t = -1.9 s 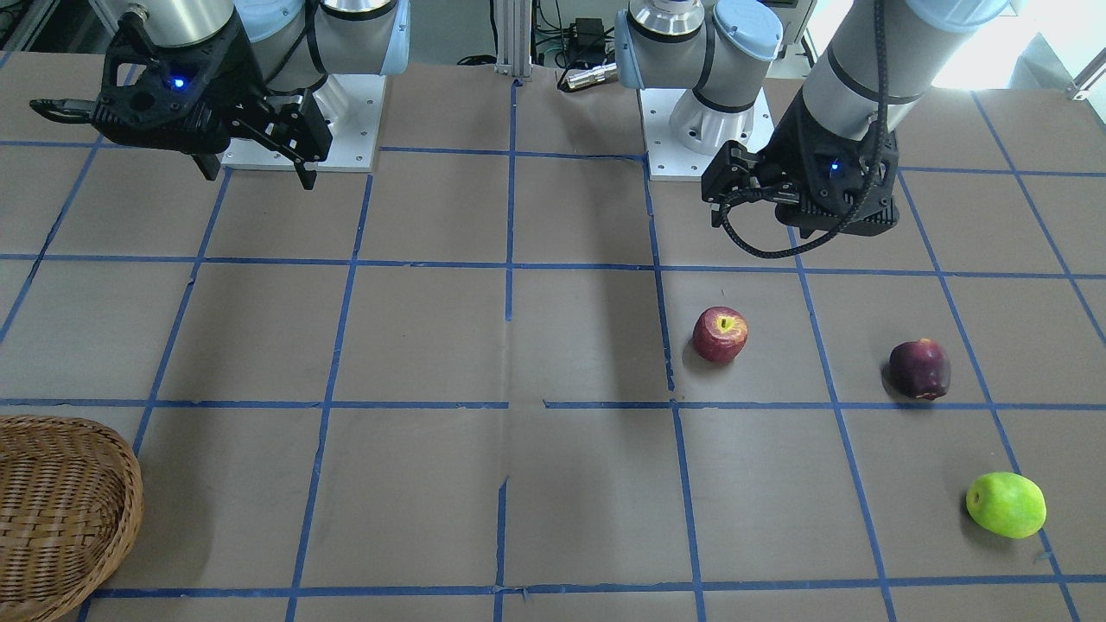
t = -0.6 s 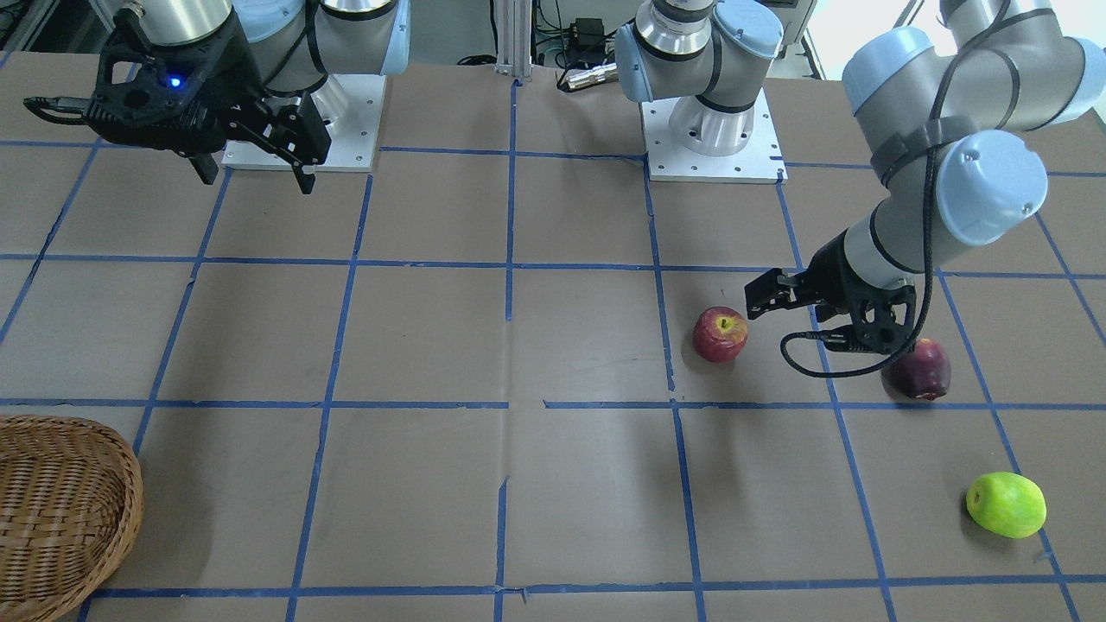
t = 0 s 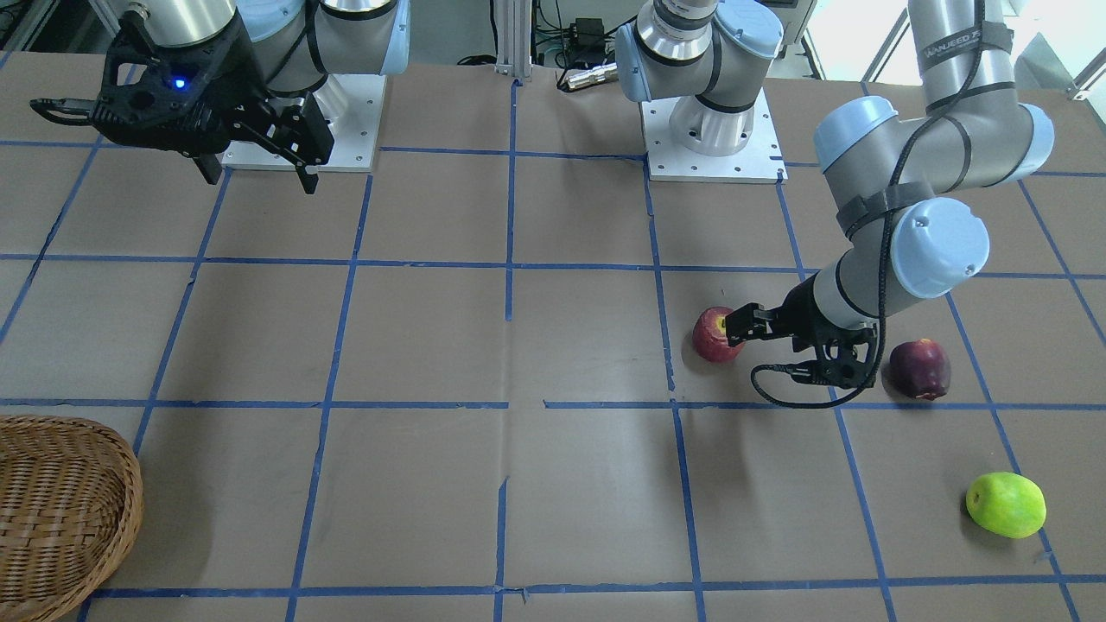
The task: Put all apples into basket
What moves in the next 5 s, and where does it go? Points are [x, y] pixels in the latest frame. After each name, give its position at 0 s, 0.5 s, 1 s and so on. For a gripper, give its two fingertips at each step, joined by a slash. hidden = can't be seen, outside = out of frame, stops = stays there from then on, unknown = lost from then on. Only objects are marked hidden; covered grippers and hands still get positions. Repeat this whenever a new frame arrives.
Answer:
red apple: [721, 333] [721, 333] [695, 332] [604, 325] [513, 318] [491, 319] [468, 321] stops
robot's left gripper: [790, 344]/[732, 340] [753, 343]/[699, 340] [742, 337]/[696, 334] [691, 337]/[645, 336] [542, 317]/[492, 320] [491, 318]/[441, 323] [527, 342]/[464, 345] [759, 350]/[692, 351] [949, 329]/[882, 326] [963, 351]/[906, 346] [951, 366]/[896, 361]
robot's right gripper: [310, 189]/[222, 181] [310, 188]/[223, 180] [311, 188]/[223, 180] [311, 188]/[224, 180] [311, 189]/[224, 181] [311, 190]/[223, 181] [311, 189]/[224, 181] [337, 205]/[253, 197] [446, 271]/[375, 266] [482, 300]/[421, 294] [493, 320]/[435, 314]

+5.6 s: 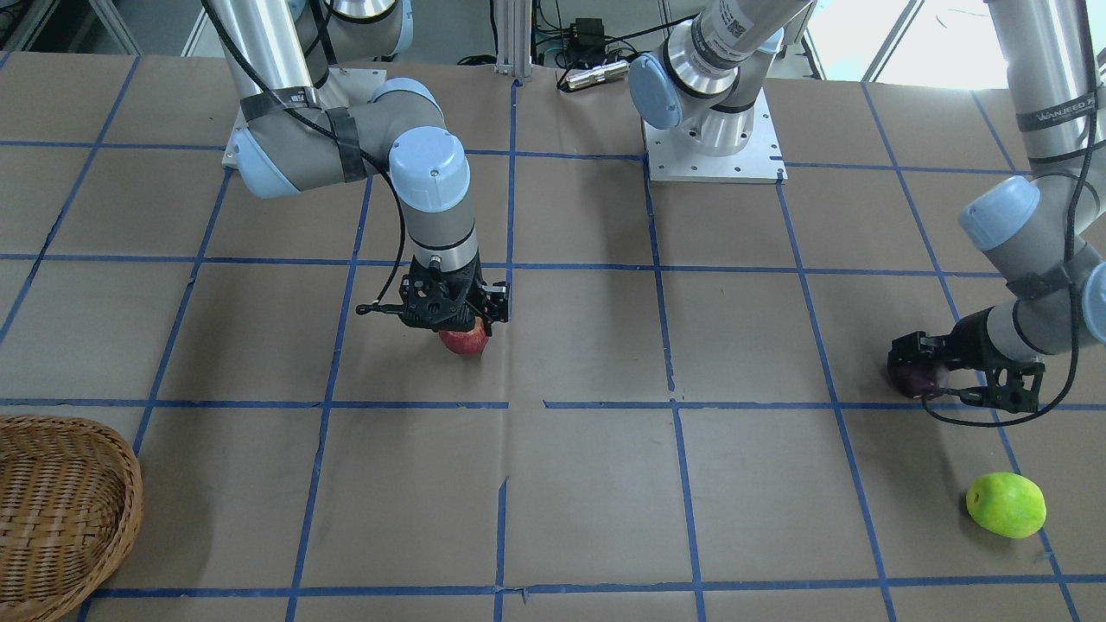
red apple: [463, 328] [387, 366] [169, 417] hidden hidden hidden hidden hidden hidden hidden hidden
dark purple apple: [919, 368] [898, 368] [755, 369] [639, 367] [541, 363] [486, 361] stops
robot's left gripper: [942, 364]/[890, 358] [927, 363]/[879, 353] [796, 368]/[744, 355] [601, 347]/[546, 342] [511, 343]/[458, 345] [527, 361]/[462, 365] [741, 366]/[663, 369] [963, 407]/[880, 403] [1031, 470]/[959, 453] [1044, 504]/[973, 486] [1058, 529]/[986, 510]
robot's right gripper: [487, 331]/[439, 327] [428, 363]/[373, 357] [211, 412]/[144, 409] [26, 477]/outside outside outside [20, 450]/outside [239, 385]/[157, 394] [474, 357]/[407, 358] [499, 348]/[438, 350] [507, 347]/[448, 355]

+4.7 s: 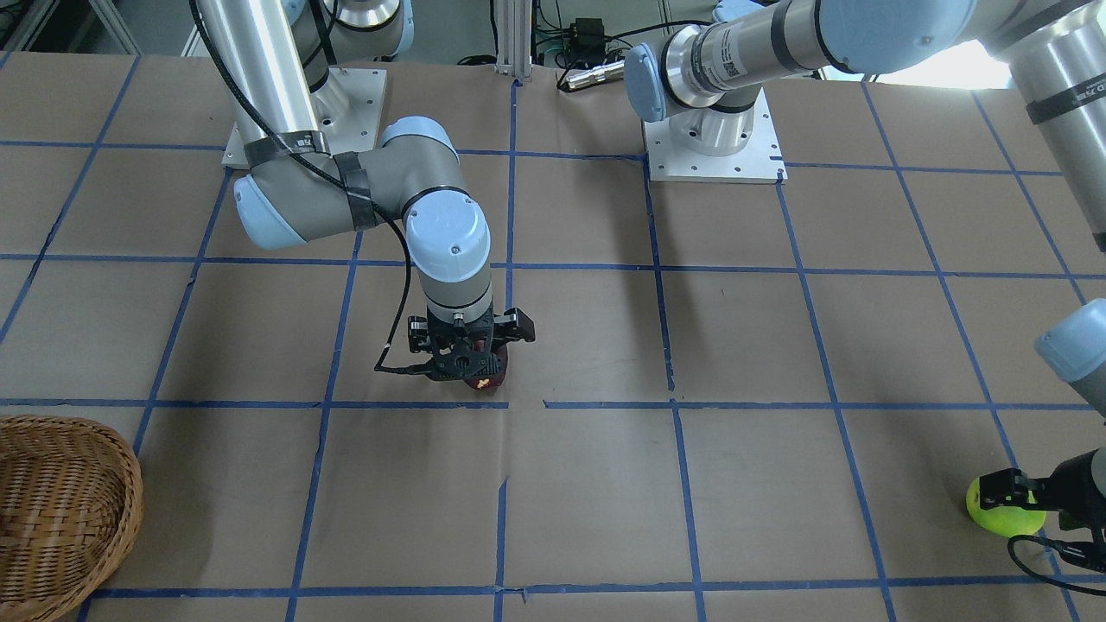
dark purple apple: [486, 361] [488, 360] [449, 371] [309, 410] [170, 450] [76, 484] [2, 515] [40, 515] [77, 515] [88, 515] [88, 515]
green apple: [1006, 505] [1006, 505] [965, 495] [822, 460] [679, 425] [571, 400] [479, 380] stops
robot's left gripper: [1057, 519]/[984, 500] [1041, 526]/[973, 507] [1024, 505]/[974, 490] [933, 480]/[881, 471] [735, 435]/[682, 435] [559, 397]/[508, 405] [503, 375]/[456, 384] [546, 363]/[480, 372] [717, 340]/[642, 332] [796, 280]/[713, 271] [796, 285]/[714, 276]
robot's right gripper: [500, 348]/[440, 352] [513, 346]/[454, 355] [513, 346]/[461, 355] [474, 372]/[420, 376] [249, 434]/[183, 432] [80, 493]/[5, 501] [23, 503]/outside [90, 466]/[7, 491] [313, 418]/[234, 431] [494, 382]/[424, 386] [508, 381]/[445, 385]

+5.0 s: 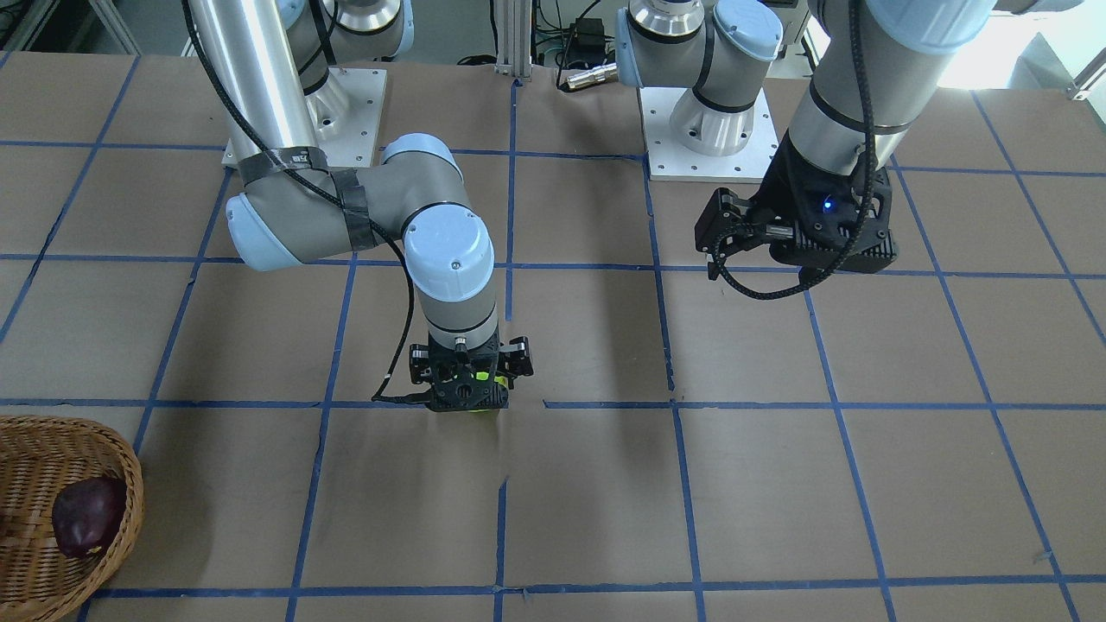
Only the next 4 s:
green apple: [479, 380] [437, 401] [396, 422] [146, 458] [64, 482] [18, 505] [22, 529] stops
robot's left gripper: [796, 285]/[714, 276] [805, 311]/[722, 304] [799, 316]/[717, 309] [797, 316]/[715, 307] [795, 310]/[712, 301] [798, 307]/[715, 299] [800, 304]/[718, 297] [794, 310]/[712, 302] [791, 313]/[709, 305]
robot's right gripper: [508, 381]/[445, 385] [496, 380]/[441, 385] [423, 415]/[370, 418] [193, 460]/[128, 464] [33, 475]/outside [9, 482]/outside [16, 432]/outside [235, 356]/[138, 372] [348, 261]/[256, 266]

